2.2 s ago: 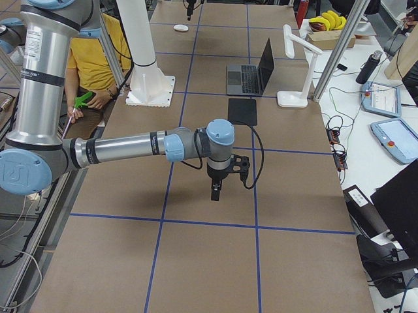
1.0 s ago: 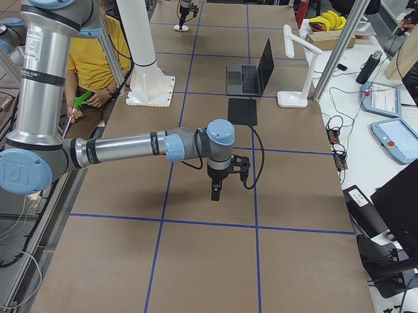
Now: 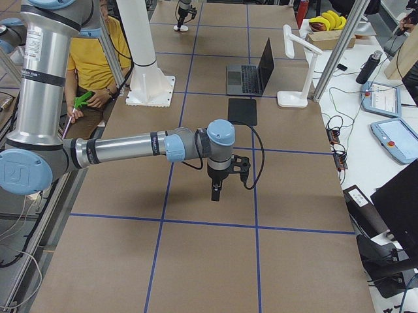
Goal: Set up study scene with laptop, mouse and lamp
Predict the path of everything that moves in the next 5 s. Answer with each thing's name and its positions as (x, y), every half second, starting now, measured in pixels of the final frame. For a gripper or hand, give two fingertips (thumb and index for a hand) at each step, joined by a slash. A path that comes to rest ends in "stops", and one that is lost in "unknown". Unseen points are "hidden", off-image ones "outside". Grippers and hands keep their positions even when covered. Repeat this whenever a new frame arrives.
white computer mouse: (181, 28) (179, 25) (177, 23) (182, 28) (187, 34) (194, 42) (204, 53) (214, 66) (226, 82) (235, 93) (242, 99)
robot's left gripper: (181, 29)/(179, 33) (181, 29)/(179, 32) (178, 24)/(175, 27) (179, 25)/(177, 27) (186, 34)/(185, 37) (194, 44)/(193, 47) (204, 54)/(203, 59) (216, 70)/(216, 76) (230, 89)/(230, 96) (238, 96)/(239, 104) (243, 98)/(244, 105)
robot's right gripper: (218, 180)/(216, 200) (218, 180)/(216, 200) (219, 180)/(216, 200) (219, 180)/(216, 200) (219, 180)/(217, 200) (219, 180)/(216, 200) (216, 184)/(215, 204) (206, 198)/(207, 220) (204, 202)/(204, 224) stops

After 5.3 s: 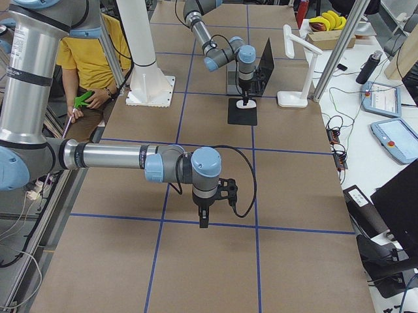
green-handled grabber stick: (71, 119) (71, 119) (70, 119) (70, 120) (69, 120) (69, 120) (73, 117) (81, 111) (88, 106) (94, 98) (96, 95)
hand on the left: (83, 115)/(78, 119) (83, 115)/(78, 119) (83, 115)/(77, 119) (82, 115)/(77, 119) (82, 115)/(77, 118) (83, 116)/(78, 118) (85, 112)/(80, 115) (87, 104)/(83, 109) (89, 97)/(86, 102) (97, 100)/(96, 106) (100, 102)/(100, 108)
hand on the right: (88, 91)/(85, 102) (88, 90)/(86, 100) (88, 90)/(86, 100) (87, 90)/(84, 103) (85, 92)/(81, 104) (84, 94)/(79, 103) (87, 100)/(82, 107) (94, 109)/(91, 115) (102, 118)/(100, 123) stops
robot's left gripper: (244, 98)/(245, 106) (244, 93)/(245, 104) (240, 72)/(238, 81) (242, 34)/(238, 41) (240, 1)/(235, 7) outside outside stops

